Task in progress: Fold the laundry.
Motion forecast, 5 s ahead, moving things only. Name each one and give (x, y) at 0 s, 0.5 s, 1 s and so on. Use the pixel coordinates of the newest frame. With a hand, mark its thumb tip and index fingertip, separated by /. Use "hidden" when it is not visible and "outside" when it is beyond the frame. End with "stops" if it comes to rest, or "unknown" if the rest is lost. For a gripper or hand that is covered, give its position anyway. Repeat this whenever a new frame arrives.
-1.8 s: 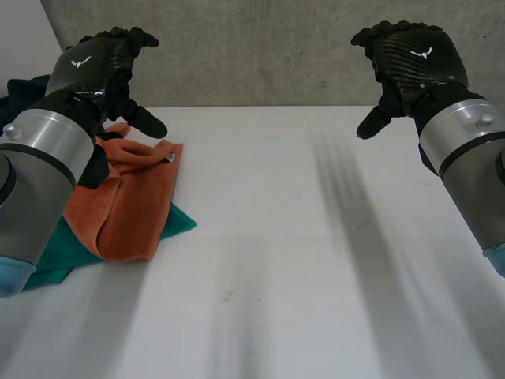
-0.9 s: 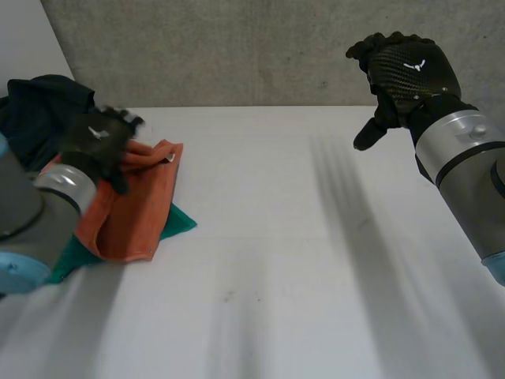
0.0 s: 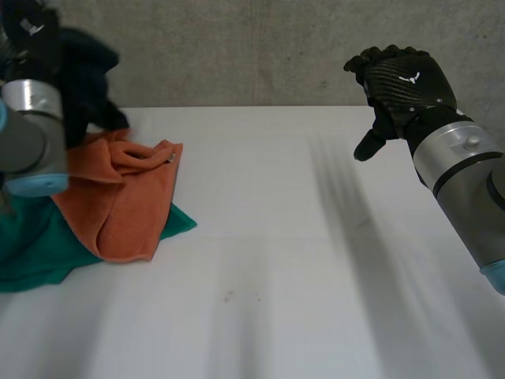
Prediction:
dark navy shorts: (63, 95) (308, 229) (307, 235) (306, 237) (306, 237) (306, 237) (271, 218) (260, 201) (287, 206) (294, 226) (301, 246)
orange towel: (110, 188) (104, 183) (104, 183) (95, 175) (79, 160) (68, 152) stops
green cloth: (67, 241) (67, 241) (67, 241) (59, 238) (46, 233) (38, 231) stops
left robot hand: (59, 47)/(54, 24) (304, 178)/(309, 154) (202, 209)/(210, 188) (149, 196)/(156, 177) (129, 155)/(133, 136) (175, 199)/(190, 145) (197, 186)/(205, 142) (280, 176)/(279, 150) (384, 228)/(384, 199) (313, 259)/(316, 233) (243, 291)/(248, 267)
right robot hand: (359, 156)/(346, 68) (371, 147)/(361, 58) (360, 174)/(343, 93) (357, 185)/(336, 107) (358, 185)/(338, 107) (366, 192)/(335, 128) (390, 213)/(360, 149) (407, 221)/(384, 153) (403, 216)/(385, 155) (385, 218)/(369, 174) (366, 220)/(353, 194)

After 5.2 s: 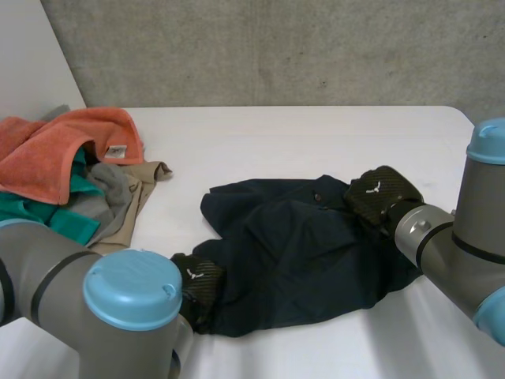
dark navy shorts: (304, 254) (284, 107) (197, 133) (166, 197) (201, 192) (271, 180) (298, 180) (297, 189) (293, 187) (279, 143) (276, 194)
left robot hand: (215, 304)/(220, 280) (138, 20)/(136, 4) outside (186, 25)/(191, 14) (188, 37)/(194, 24) (182, 76)/(191, 55) (184, 109)/(193, 86) (191, 138)/(199, 117) (197, 162)/(204, 142) outside (176, 65)/(181, 0)
right robot hand: (359, 221)/(347, 201) (434, 43)/(417, 16) outside (324, 225)/(309, 156) (299, 243)/(284, 187) (359, 162)/(350, 135) (374, 137)/(366, 120) (359, 149)/(350, 130) (347, 158)/(336, 138) outside (350, 110)/(342, 36)

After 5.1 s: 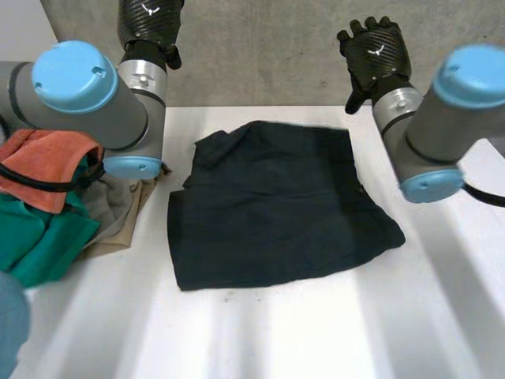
dark navy shorts: (276, 209) (276, 205) (276, 201) (276, 197) (283, 235) (293, 216) (312, 189) (340, 194) (367, 199) (338, 206) (324, 210)
left robot hand: (176, 65)/(181, 0) (184, 127)/(189, 78) (191, 189)/(197, 155) (199, 251)/(205, 233) (190, 302)/(201, 280) (206, 217)/(215, 198) (216, 152)/(224, 122) (212, 176)/(224, 121) (208, 199)/(225, 120) (228, 170)/(244, 90) (257, 188)/(273, 125)
right robot hand: (350, 110)/(342, 36) (358, 150)/(348, 89) (366, 189)/(353, 142) (375, 229)/(358, 196) (407, 273)/(381, 236) (407, 217)/(388, 188) (412, 168)/(401, 144) (441, 179)/(428, 154) (469, 189)/(455, 163) (365, 195)/(339, 145) (339, 207)/(312, 152)

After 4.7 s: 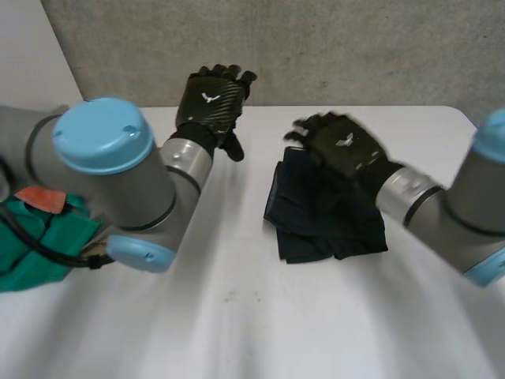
dark navy shorts: (325, 209) (324, 211) (324, 212) (324, 212) (383, 185) (454, 154) (467, 152) (469, 156) stops
orange towel: (66, 155) (66, 155) (66, 155) (66, 155) (66, 155) (66, 155) (69, 149) (72, 143) (115, 165) (182, 202) (207, 215)
green cloth: (38, 231) (38, 231) (38, 231) (38, 231) (38, 231) (38, 231) (38, 231) (38, 231) (48, 230) (65, 228) (71, 227)
left robot hand: (238, 157)/(252, 77) (273, 213)/(290, 163) (282, 223)/(307, 176) (277, 206)/(315, 150) (274, 207)/(311, 140) (270, 211)/(305, 134) (187, 187)/(210, 131) (89, 157)/(98, 129) (95, 157)/(102, 120) (159, 174)/(172, 109) (134, 180)/(150, 126)
right robot hand: (320, 197)/(287, 137) (354, 215)/(331, 164) (368, 224)/(347, 183) (371, 228)/(346, 196) (427, 199)/(409, 173) (493, 164)/(485, 143) (474, 182)/(462, 143) (439, 210)/(421, 148) (406, 229)/(380, 158) (374, 242)/(341, 171) (311, 282)/(278, 220)

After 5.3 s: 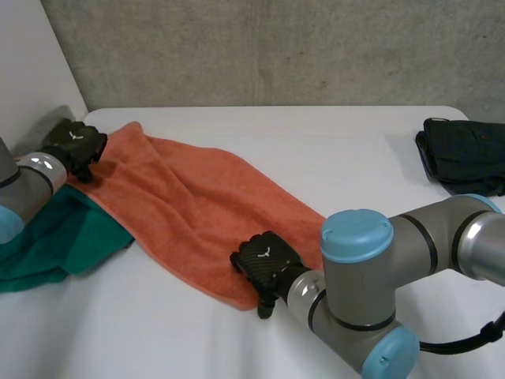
orange towel: (205, 213) (201, 186) (259, 198) (280, 209) (268, 197) (237, 166) (249, 159) (297, 192) (314, 194) (304, 164) (307, 177)
left robot hand: (87, 178)/(103, 146) (107, 154)/(122, 114) (142, 214)/(166, 148) (160, 253)/(181, 210) (153, 205)/(169, 178) (151, 97)/(155, 79) (133, 53)/(131, 39) (142, 121)/(145, 108) (152, 167)/(158, 152) (144, 166)/(149, 150) (136, 174)/(141, 157)
right robot hand: (264, 314)/(234, 261) (322, 231)/(306, 205) (447, 209)/(427, 176) (474, 218)/(455, 174) (436, 232)/(423, 179) (359, 234)/(354, 176) (387, 211)/(393, 173) (457, 182)/(452, 160) (461, 176)/(448, 156) (434, 183)/(426, 164) (452, 225)/(443, 204)

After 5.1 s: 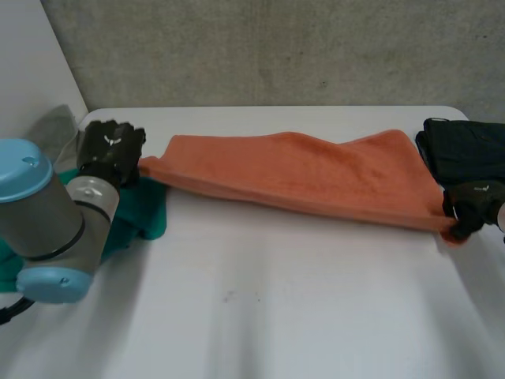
orange towel: (308, 180) (312, 241) (309, 123) (301, 120) (301, 216) (314, 218) (330, 221) (350, 226) (371, 231) (339, 230) (308, 229)
left robot hand: (134, 175)/(140, 158) (126, 304)/(147, 280) (130, 99)/(137, 80) (117, 151)/(127, 130) (132, 256)/(146, 232) (166, 201)/(177, 171) (182, 171)/(191, 131) (170, 180)/(181, 123) (158, 189)/(170, 115) (153, 196)/(166, 118) (154, 196)/(166, 117)
right robot hand: (456, 233)/(447, 212) (503, 272)/(488, 251) (494, 96)/(480, 68) (495, 133)/(480, 103) (489, 232)/(470, 199) (460, 197)/(445, 154) (443, 175)/(430, 126) outside outside (367, 200)/(347, 173) (225, 241)/(199, 207)

